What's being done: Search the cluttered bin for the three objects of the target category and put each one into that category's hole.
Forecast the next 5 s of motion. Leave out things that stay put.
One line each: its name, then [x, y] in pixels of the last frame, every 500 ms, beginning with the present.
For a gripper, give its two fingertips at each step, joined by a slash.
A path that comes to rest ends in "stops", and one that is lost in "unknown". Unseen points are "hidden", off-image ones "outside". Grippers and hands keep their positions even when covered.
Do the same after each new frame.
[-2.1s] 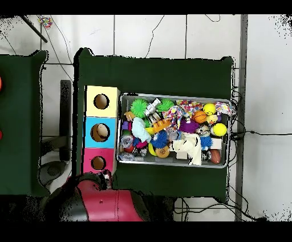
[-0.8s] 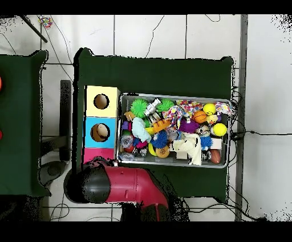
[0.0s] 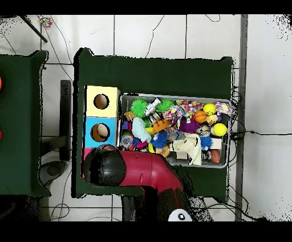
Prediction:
gripper: [105, 151]/[115, 150] [113, 152]/[124, 151] [119, 153]/[130, 152] [119, 163]/[131, 162] [141, 150]/[152, 149] [149, 126]/[159, 125] [137, 111]/[147, 109] [129, 101]/[139, 99] [142, 99]/[153, 97] [154, 106]/[164, 105] [145, 120]/[154, 119]

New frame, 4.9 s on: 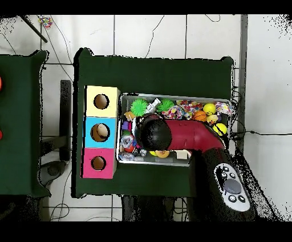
gripper: [145, 120]/[154, 119] [140, 137]/[150, 136] [154, 141]/[163, 141] [159, 144]/[169, 143] [151, 138]/[160, 137] [152, 132]/[161, 131] [162, 130]/[170, 130] [163, 127]/[171, 127] [156, 128]/[165, 127] [156, 129]/[165, 129] [162, 130]/[170, 130]

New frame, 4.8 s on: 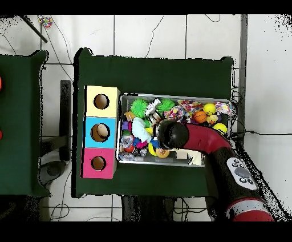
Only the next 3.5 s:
gripper: [159, 130]/[168, 130] [162, 130]/[171, 130] [163, 130]/[172, 131] [160, 129]/[169, 128] [160, 122]/[169, 122] [163, 118]/[171, 118] [164, 118]/[173, 118] [165, 115]/[174, 116]

